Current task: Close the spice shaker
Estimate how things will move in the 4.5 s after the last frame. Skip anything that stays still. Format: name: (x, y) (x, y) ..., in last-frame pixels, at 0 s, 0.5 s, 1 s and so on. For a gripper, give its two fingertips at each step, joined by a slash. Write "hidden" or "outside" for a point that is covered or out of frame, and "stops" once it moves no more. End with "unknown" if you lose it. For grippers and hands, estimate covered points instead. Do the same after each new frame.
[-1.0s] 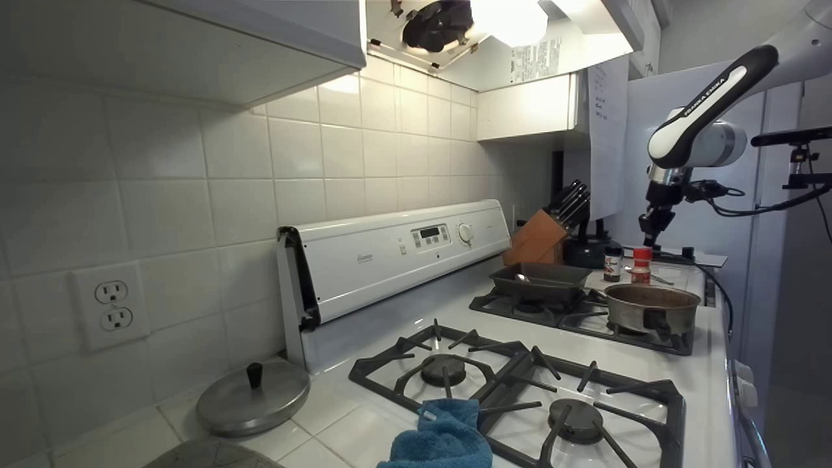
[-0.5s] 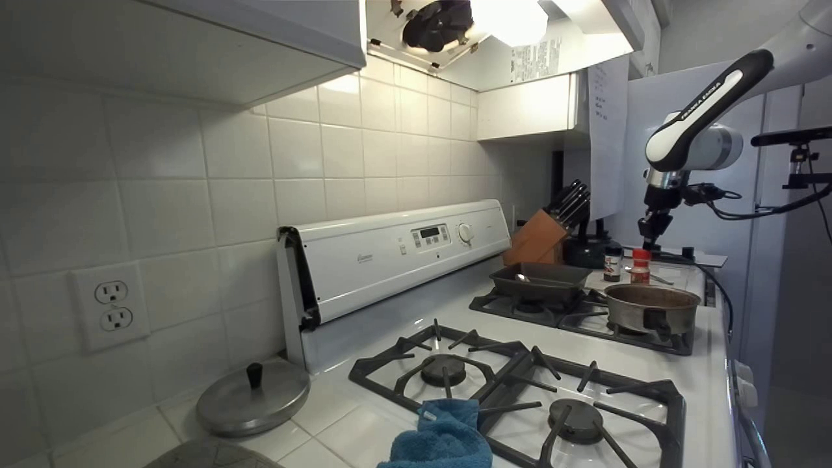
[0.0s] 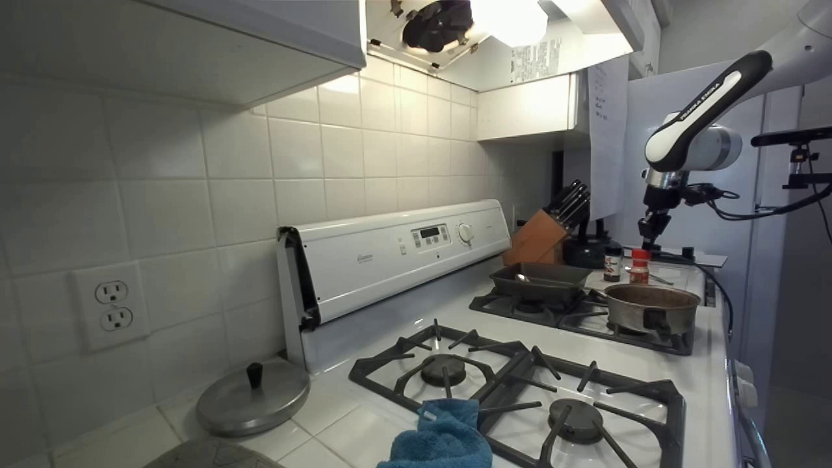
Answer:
gripper: (646, 250)/(646, 250) (645, 250)/(645, 250) (645, 250)/(644, 250) (644, 250)/(644, 250) (644, 249)/(643, 249) (643, 247)/(642, 247) (641, 239)/(640, 240) (645, 229)/(638, 232) (657, 218)/(643, 223) (677, 207)/(659, 212)

